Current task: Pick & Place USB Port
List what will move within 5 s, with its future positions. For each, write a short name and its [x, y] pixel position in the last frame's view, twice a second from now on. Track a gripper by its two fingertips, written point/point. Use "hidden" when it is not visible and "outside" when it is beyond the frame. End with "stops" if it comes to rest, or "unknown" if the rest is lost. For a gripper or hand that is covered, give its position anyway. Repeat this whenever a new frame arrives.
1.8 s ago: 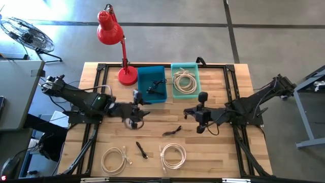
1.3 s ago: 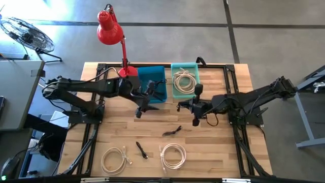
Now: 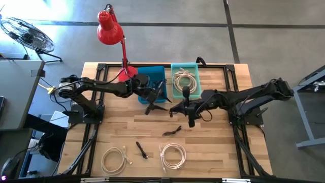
short black USB cable: [171, 113] [169, 110] [168, 108] [165, 101] [155, 91] [154, 89] stops
robot's left gripper: [172, 102]/[168, 110] [173, 105]/[169, 112] [172, 104]/[172, 105] [172, 102]/[171, 103] [152, 83]/[152, 83] [151, 84]/[151, 85] [155, 83]/[155, 85] [153, 78]/[152, 84] [144, 89]/[141, 95] [137, 117]/[132, 122] [139, 131]/[133, 136]
robot's right gripper: [171, 109]/[171, 109] [167, 105]/[167, 105] [167, 105]/[167, 105] [172, 106]/[172, 99] [179, 104]/[181, 94] [182, 106]/[183, 96] [182, 109]/[183, 99] [183, 108]/[184, 99] [184, 107]/[185, 98] [184, 108]/[185, 99] [182, 112]/[183, 103]

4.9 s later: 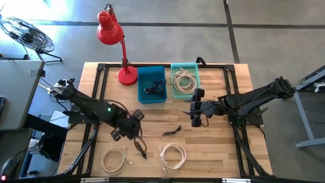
bundled black USB cable: [142, 150] [142, 150] [142, 150] [142, 150] [142, 150] [144, 146] [148, 125] [150, 87] [152, 84] [153, 87] [154, 87]
robot's left gripper: [139, 125]/[133, 130] [139, 137]/[134, 141] [141, 141]/[135, 145] [142, 145]/[136, 149] [143, 147]/[139, 149] [142, 142]/[142, 142] [156, 108]/[155, 108] [153, 69]/[153, 69] [151, 82]/[151, 82] [153, 85]/[153, 86] [153, 82]/[153, 86]
robot's right gripper: [183, 111]/[184, 102] [181, 115]/[181, 106] [182, 121]/[181, 112] [183, 126]/[181, 117] [185, 131]/[183, 121] [185, 132]/[183, 121] [183, 120]/[184, 110] [192, 101]/[196, 92] [199, 98]/[204, 90] stops

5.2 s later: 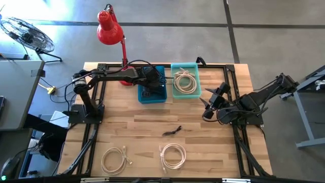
coiled white cable: [115, 161] [115, 161] [115, 161] [115, 161] [115, 161] [115, 164] [125, 152] [135, 140] [143, 131] [150, 127] [157, 123]
robot's left gripper: [153, 81]/[152, 87] [146, 96]/[143, 101] [131, 118]/[127, 125] [118, 132]/[117, 139] [119, 149]/[118, 156] [113, 152]/[112, 158] [114, 150]/[113, 153] [130, 138]/[130, 138] [150, 118]/[150, 119] [159, 113]/[159, 113] [162, 115]/[162, 115]
robot's right gripper: [200, 98]/[205, 89] [201, 96]/[206, 88] [201, 97]/[206, 89] [199, 100]/[204, 91] [199, 102]/[203, 93] [198, 105]/[202, 96] [198, 105]/[202, 97] [198, 107]/[202, 98] [198, 108]/[201, 99] [192, 109]/[195, 99] [185, 113]/[185, 103]

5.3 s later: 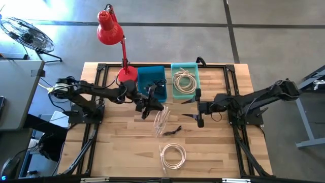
coiled white cable: [161, 120] [168, 121] [169, 122] [170, 117] [173, 118] [181, 111] [189, 93] [189, 79] [185, 79] stops
robot's left gripper: [165, 110]/[165, 110] [172, 112]/[172, 112] [174, 113]/[174, 113] [176, 109]/[175, 112] [177, 107]/[175, 112] [175, 102]/[173, 106] [163, 104]/[160, 108] [160, 106]/[157, 111] [159, 108]/[156, 112] stops
robot's right gripper: [182, 114]/[181, 104] [175, 115]/[174, 105] [173, 113]/[172, 107] [173, 108]/[173, 107] [176, 106]/[176, 105] [187, 102]/[187, 101] [198, 87]/[199, 87] [201, 73]/[201, 72] [196, 74]/[197, 73] [196, 76]/[197, 75] [194, 76]/[196, 71]

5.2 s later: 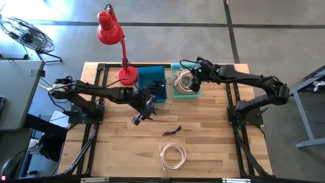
thin black USB cable: [172, 131] [172, 131] [172, 131] [172, 131] [172, 132] [172, 133] [172, 129] [167, 120] [165, 120] [164, 118] [163, 117]
robot's left gripper: [157, 115]/[154, 119] [158, 114]/[155, 118] [159, 109]/[157, 113] [151, 103]/[150, 107] [149, 108]/[148, 113] [150, 108]/[148, 113] [153, 109]/[152, 114] [161, 113]/[160, 117] [165, 116]/[163, 121] [168, 118]/[166, 123] [167, 121]/[166, 123]
robot's right gripper: [191, 78]/[194, 73] [187, 114]/[185, 108] [178, 131]/[176, 127] [176, 135]/[174, 131] [175, 133]/[173, 129] [174, 136]/[173, 133] [173, 130]/[173, 130] [171, 121]/[170, 120] [168, 118]/[167, 117] [166, 115]/[166, 114] [166, 115]/[166, 114]

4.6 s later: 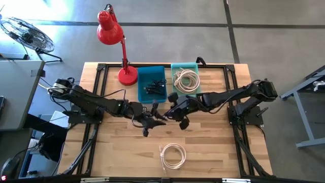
thin black USB cable: [164, 117] [163, 117] [163, 116] [163, 116] [163, 114] [159, 103] [155, 89] stops
robot's left gripper: [168, 120]/[167, 124] [167, 119]/[166, 121] [166, 115]/[164, 120] [164, 113]/[164, 114] [163, 113]/[163, 113] [150, 93]/[150, 93] [148, 87]/[148, 88] [148, 86]/[148, 91] [145, 81]/[144, 87] [158, 121]/[154, 127] [168, 133]/[165, 139]
robot's right gripper: [166, 115]/[166, 114] [166, 115]/[166, 114] [167, 115]/[166, 115] [167, 115]/[166, 115] [166, 116]/[165, 113] [173, 104]/[173, 98] [177, 105]/[178, 99] [179, 106]/[179, 100] [183, 116]/[183, 111] [184, 115]/[184, 110] [193, 103]/[195, 99]

